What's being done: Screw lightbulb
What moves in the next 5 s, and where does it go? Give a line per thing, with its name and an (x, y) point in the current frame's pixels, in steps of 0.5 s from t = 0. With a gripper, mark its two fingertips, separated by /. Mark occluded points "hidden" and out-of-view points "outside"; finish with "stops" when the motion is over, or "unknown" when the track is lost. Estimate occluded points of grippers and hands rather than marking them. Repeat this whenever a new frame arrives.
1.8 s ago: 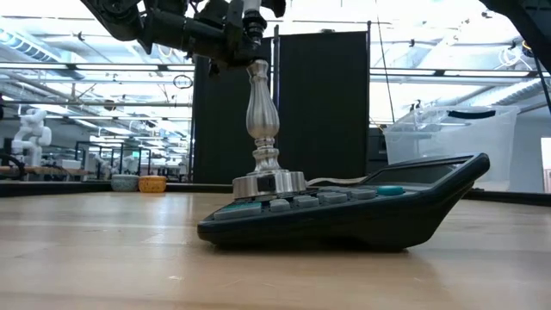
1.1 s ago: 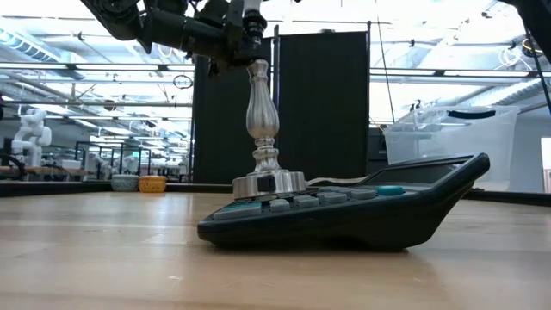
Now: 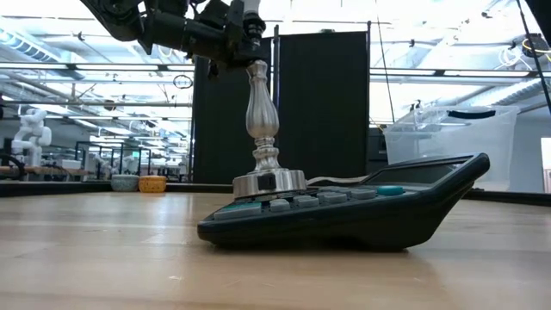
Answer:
silver table lamp: (263, 110) (264, 110) (267, 107) (265, 104) (257, 103) (251, 102) (251, 102) (259, 102) (279, 104) (286, 104) (289, 104)
robot's left gripper: (269, 65)/(272, 61) (272, 63)/(274, 59) (280, 51)/(282, 48) (282, 43)/(289, 31) (262, 14)/outside (260, 24)/(267, 6) (280, 31)/(285, 11) (281, 28)/(282, 23) (298, 29)/(300, 25) (304, 44)/(306, 40) (313, 50)/(315, 46)

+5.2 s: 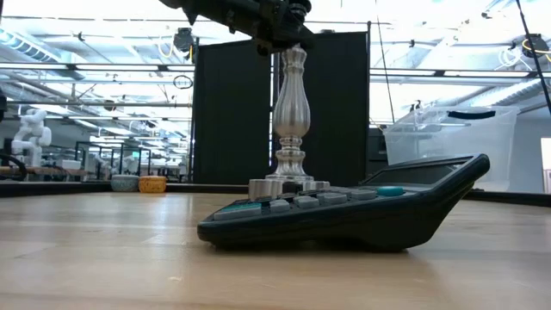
robot's left gripper: (319, 55)/(321, 51) (325, 55)/(327, 51) (329, 47)/(333, 39) (317, 22)/(323, 10) (299, 46)/(304, 34) (301, 60)/(307, 48) (308, 58)/(313, 48) (307, 59)/(312, 50) (307, 61)/(312, 51) (309, 57)/(313, 47) (311, 53)/(312, 43)

